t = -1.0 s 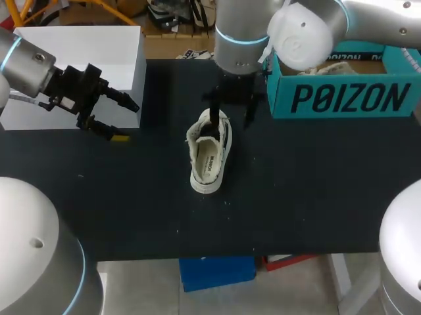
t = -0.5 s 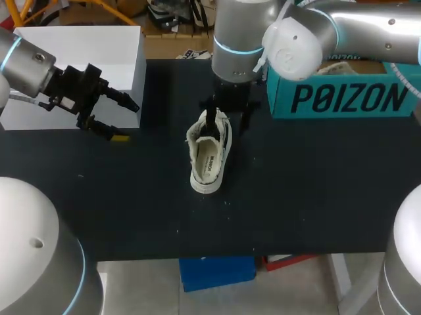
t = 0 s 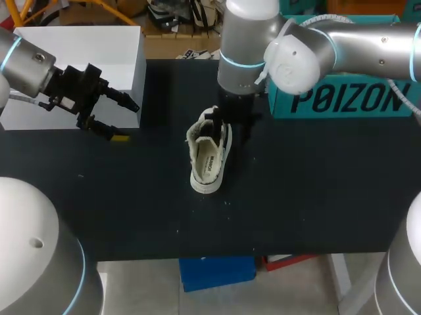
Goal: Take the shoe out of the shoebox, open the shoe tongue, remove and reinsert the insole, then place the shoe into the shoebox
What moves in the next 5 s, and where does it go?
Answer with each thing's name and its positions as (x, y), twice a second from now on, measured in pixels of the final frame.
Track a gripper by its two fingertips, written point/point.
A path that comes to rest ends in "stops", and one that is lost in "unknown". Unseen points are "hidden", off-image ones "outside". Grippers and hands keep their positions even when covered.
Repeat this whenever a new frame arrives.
black and white canvas sneaker: (209, 150) (209, 150) (209, 150) (210, 149) (213, 140) (225, 121) (235, 111) (248, 108) (277, 92) (293, 81) (301, 76)
robot's right gripper: (219, 145)/(237, 145) (220, 150)/(237, 150) (221, 155)/(227, 155) (223, 155)/(225, 155) (223, 147)/(225, 147) (237, 115)/(238, 114) (242, 100)/(242, 99) (244, 98)/(244, 97) (274, 79)/(274, 77) (290, 67)/(289, 65) (297, 65)/(297, 63)

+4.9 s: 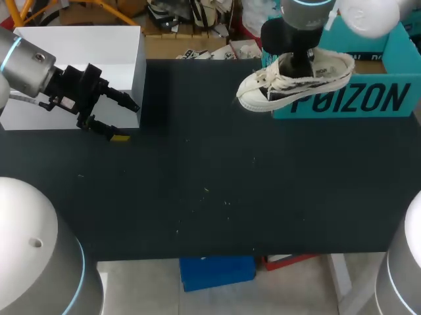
black and white canvas sneaker: (295, 81) (321, 59) (339, 40) (339, 31) (342, 29) (344, 28) (345, 27) (339, 33) (333, 41) (330, 50) (328, 57)
robot's right gripper: (293, 67)/(293, 66) (319, 49)/(318, 47) (337, 31)/(336, 30) (337, 23)/(337, 22) (338, 22)/(338, 21) (351, 18)/(351, 17) (345, 18)/(345, 17) (338, 26)/(337, 25) (331, 35)/(331, 34) (328, 45)/(328, 44) (328, 51)/(328, 50)

